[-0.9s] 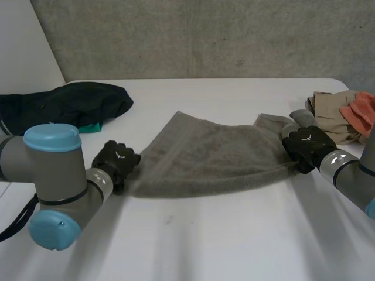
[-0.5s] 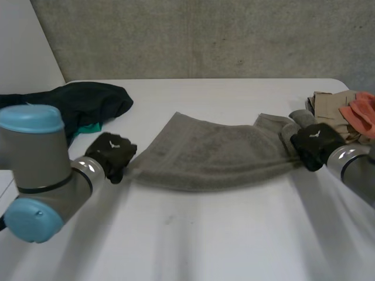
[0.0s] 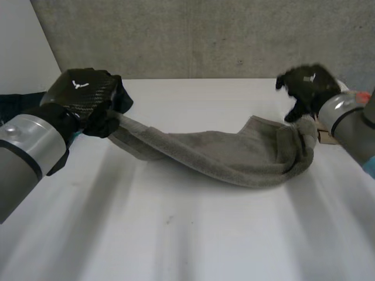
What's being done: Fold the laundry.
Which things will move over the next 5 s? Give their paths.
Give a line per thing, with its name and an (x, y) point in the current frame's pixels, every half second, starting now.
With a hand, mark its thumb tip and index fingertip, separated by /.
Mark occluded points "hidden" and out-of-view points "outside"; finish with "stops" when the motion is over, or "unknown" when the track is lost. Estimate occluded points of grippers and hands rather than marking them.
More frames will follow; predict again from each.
gray towel: (224, 152) (216, 152) (204, 142) (229, 162) (209, 156) (189, 150) (196, 176) (200, 178) (198, 179) (196, 176) (196, 175)
left robot hand: (117, 124)/(120, 111) (112, 120)/(116, 111) (110, 126)/(112, 118) (115, 171)/(117, 159) (114, 129)/(114, 115) (112, 87)/(112, 70) (109, 140)/(110, 131) (113, 143)/(116, 133) (105, 143)/(109, 134) (102, 136)/(106, 127) (104, 135)/(107, 126)
right robot hand: (287, 119)/(278, 88) (295, 187)/(281, 158) (327, 130)/(319, 118) (264, 115)/(243, 81) (255, 146)/(242, 124) (246, 177)/(240, 166) (291, 143)/(285, 135) (298, 173)/(291, 151) (295, 198)/(286, 172) (306, 200)/(289, 173) (306, 185)/(297, 162)

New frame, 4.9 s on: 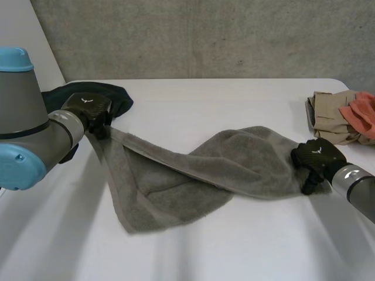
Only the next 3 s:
gray towel: (196, 175) (196, 174) (196, 173) (196, 165) (197, 144) (199, 124) (199, 112)
left robot hand: (104, 135)/(108, 126) (103, 133)/(106, 124) (104, 131)/(108, 122) (104, 129)/(108, 121) (103, 128)/(106, 120) stops
right robot hand: (306, 191)/(295, 166) (305, 157)/(302, 145) (301, 180)/(293, 162) (299, 184)/(289, 163) (303, 160)/(294, 143) (307, 136)/(300, 123) (309, 121)/(303, 111)

